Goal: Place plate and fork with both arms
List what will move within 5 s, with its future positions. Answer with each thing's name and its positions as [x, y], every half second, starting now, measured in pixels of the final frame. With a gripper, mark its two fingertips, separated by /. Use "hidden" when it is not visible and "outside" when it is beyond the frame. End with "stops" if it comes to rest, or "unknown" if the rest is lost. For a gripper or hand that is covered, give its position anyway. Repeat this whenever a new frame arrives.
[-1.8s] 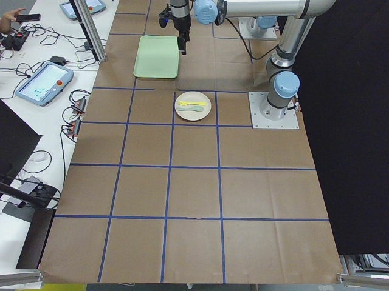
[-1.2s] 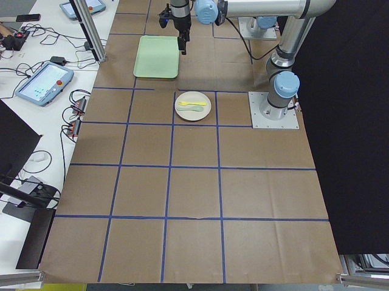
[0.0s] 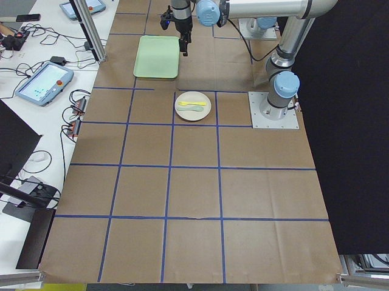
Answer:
white round plate: [193, 105] [193, 105] [193, 105] [193, 105] [193, 105] [193, 105] [193, 105] [194, 105] [194, 104] [191, 97] [178, 82]
robot's left gripper: [186, 56]/[189, 44] [193, 73]/[197, 59] [199, 100]/[201, 85] [198, 118]/[199, 103] [194, 128]/[195, 115] [194, 128]/[195, 116] [194, 125]/[195, 116] [195, 122]/[195, 118] [195, 120]/[195, 119] [194, 111]/[194, 110] [186, 96]/[186, 95]

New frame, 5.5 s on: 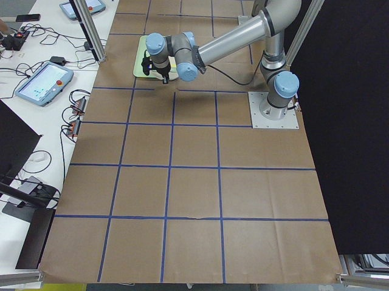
white round plate: [166, 68] [161, 62] [156, 57] stops
robot's left gripper: [168, 80]/[168, 80] [152, 69]/[152, 68] [151, 65]/[151, 64] [153, 65]/[153, 64] [155, 64]/[156, 57] [165, 48]/[167, 37] [184, 42]/[186, 32] [195, 50]/[196, 39] [194, 54]/[196, 42] stops
robot's right gripper: outside outside outside outside outside outside outside [172, 3]/outside [155, 20]/[157, 12] [151, 33]/[153, 25] [153, 42]/[154, 37]

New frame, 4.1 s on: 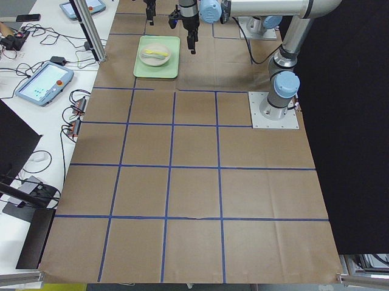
robot's right gripper: [153, 24]/[155, 16] [152, 35]/[154, 28] [153, 44]/[154, 39] [155, 50]/[156, 46] [156, 54]/[157, 49] [157, 55]/[158, 51] [156, 56]/[157, 52] [157, 56]/[157, 52] [156, 56]/[157, 53] [155, 55]/[156, 53] [154, 53]/[155, 52]

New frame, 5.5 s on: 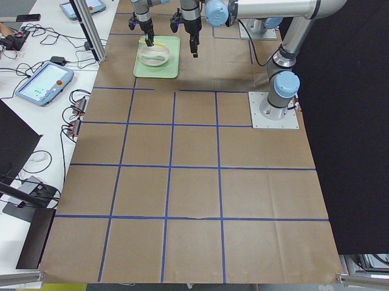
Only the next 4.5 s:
yellow plastic fork: [151, 43] [154, 39] [156, 36] [156, 41] stops
robot's right gripper: [153, 46]/[153, 45] [154, 36]/[154, 35] [157, 39]/[157, 38] [156, 41]/[156, 40] [153, 38]/[155, 30] [154, 19]/[155, 11] [170, 2]/outside outside outside outside

